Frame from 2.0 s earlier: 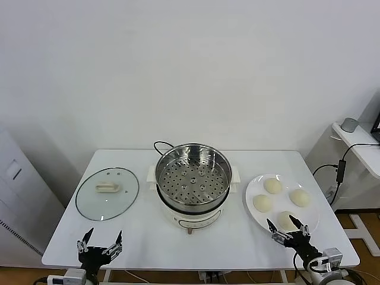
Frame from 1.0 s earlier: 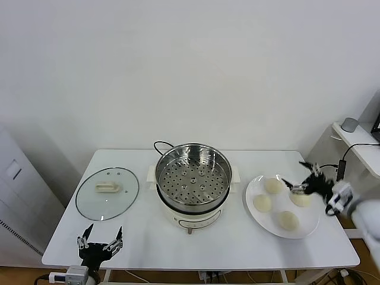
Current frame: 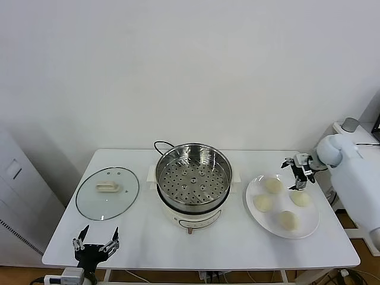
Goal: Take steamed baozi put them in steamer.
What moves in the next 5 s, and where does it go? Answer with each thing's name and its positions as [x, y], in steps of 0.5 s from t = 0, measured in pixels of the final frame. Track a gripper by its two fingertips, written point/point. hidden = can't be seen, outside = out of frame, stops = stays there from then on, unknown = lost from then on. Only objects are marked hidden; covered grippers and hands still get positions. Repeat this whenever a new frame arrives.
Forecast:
white baozi: [273, 186] [273, 186] [273, 186] [273, 185] [272, 178] [255, 151] [216, 136] [198, 147] [196, 152] [194, 158] [192, 162]
robot's right gripper: [281, 172]/[287, 191] [275, 176]/[281, 195] [272, 177]/[277, 195] [273, 180]/[277, 194] [275, 171]/[278, 182] [244, 137]/[249, 148] [203, 135]/[212, 144] [191, 152]/[204, 157] [188, 160]/[200, 164] [186, 161]/[199, 165] [185, 154]/[205, 162]

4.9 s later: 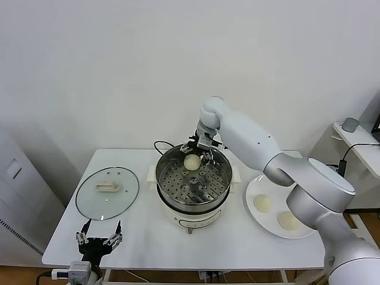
white baozi: [262, 203] [262, 203] [262, 203] [262, 203] [262, 203] [262, 203] [262, 203] [263, 202] [269, 190] [254, 156] [216, 156]
robot's left gripper: [91, 222]/[119, 223] [92, 222]/[119, 223] [94, 223]/[121, 223] [96, 226]/[123, 227] [97, 229]/[123, 230] [97, 229]/[123, 230] [97, 230]/[123, 231] [98, 230]/[124, 231] [100, 227]/[126, 228] [97, 223]/[124, 225] [98, 221]/[125, 223]
robot's right gripper: [184, 158]/[204, 165] [196, 133]/[215, 147] [255, 139]/[263, 160] [267, 175]/[273, 196] [261, 190]/[266, 210] [261, 193]/[267, 213] [260, 195]/[266, 214] [262, 198]/[265, 210] [269, 179]/[271, 190] [248, 150]/[250, 162] [210, 155]/[211, 166]

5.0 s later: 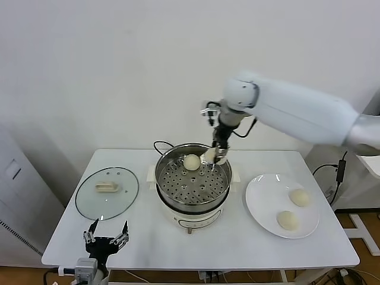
white baozi: [216, 156] [190, 168] [177, 176] [174, 180] stops
robot's left gripper: [98, 221]/[125, 223] [100, 221]/[127, 222] [99, 219]/[126, 220] [100, 219]/[127, 220] [100, 220]/[127, 222] [100, 226]/[127, 227] [101, 229]/[128, 231] [100, 232]/[127, 233] [101, 234]/[128, 235] stops
robot's right gripper: [210, 155]/[211, 166] [186, 167]/[186, 178] [176, 173]/[176, 185] [177, 168]/[177, 187] [213, 147]/[213, 167] [269, 156]/[273, 177] [289, 188]/[297, 210] [293, 202]/[302, 225] [287, 210]/[296, 232] stops

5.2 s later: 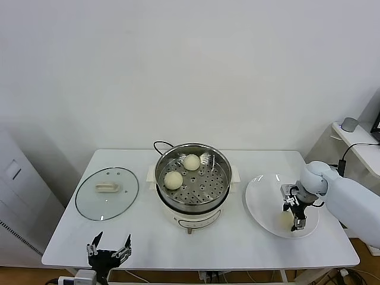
white baozi: [288, 220] [290, 211] [269, 197] [240, 183] [210, 168] [203, 178] [196, 191] [194, 197] stops
robot's left gripper: [103, 234]/[129, 236] [105, 233]/[131, 235] [101, 226]/[128, 228] [99, 220]/[126, 222] [100, 219]/[127, 220] [100, 218]/[127, 220] [100, 219]/[127, 221] [101, 219]/[128, 221] [103, 219]/[130, 221] [102, 220]/[128, 221] [100, 225]/[127, 226]
robot's right gripper: [287, 213]/[293, 230] [290, 208]/[294, 220] [272, 163]/[275, 175] [228, 148]/[236, 159] [203, 168]/[217, 172] [190, 189]/[204, 187] [189, 200]/[202, 198] [183, 198]/[206, 195] [202, 158]/[224, 169] [267, 138]/[278, 159] [296, 165]/[304, 186]

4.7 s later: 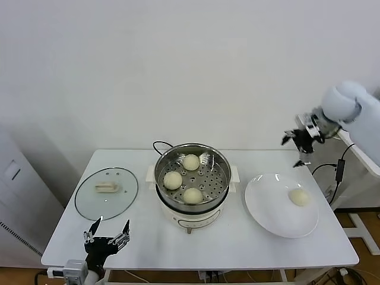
white baozi: [300, 198] [300, 198] [300, 198] [300, 198] [300, 198] [300, 196] [300, 182] [265, 150] [231, 158] [210, 166] [212, 172]
robot's left gripper: [101, 221]/[128, 222] [100, 228]/[127, 229] [100, 230]/[127, 231] [100, 231]/[127, 232] [101, 231]/[127, 232] [102, 231]/[128, 232] [103, 227]/[129, 229] [100, 221]/[127, 223] [97, 219]/[125, 221] stops
robot's right gripper: [288, 150]/[297, 171] [298, 173]/[305, 193] [300, 185]/[307, 204] [299, 188]/[306, 207] [298, 189]/[305, 208] [299, 192]/[304, 206] [299, 176]/[301, 186] [263, 147]/[264, 158] [224, 154]/[225, 165] [213, 166]/[215, 176] [214, 170]/[216, 181]

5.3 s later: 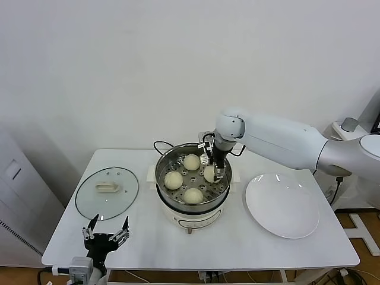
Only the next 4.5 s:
robot's left gripper: [99, 217]/[126, 218] [99, 218]/[127, 220] [100, 215]/[127, 216] [96, 204]/[124, 205] [89, 190]/[113, 198] [94, 173]/[99, 188] [98, 173]/[99, 188] [100, 173]/[102, 188] [99, 171]/[100, 186] [100, 167]/[103, 181]
robot's right gripper: [214, 165]/[217, 181] [215, 149]/[216, 169] [221, 120]/[214, 139] [253, 117]/[236, 127] [270, 163]/[252, 165] [280, 182]/[262, 181] [282, 187]/[264, 186] [282, 190]/[263, 189] [281, 192]/[263, 190] [282, 194]/[263, 192]

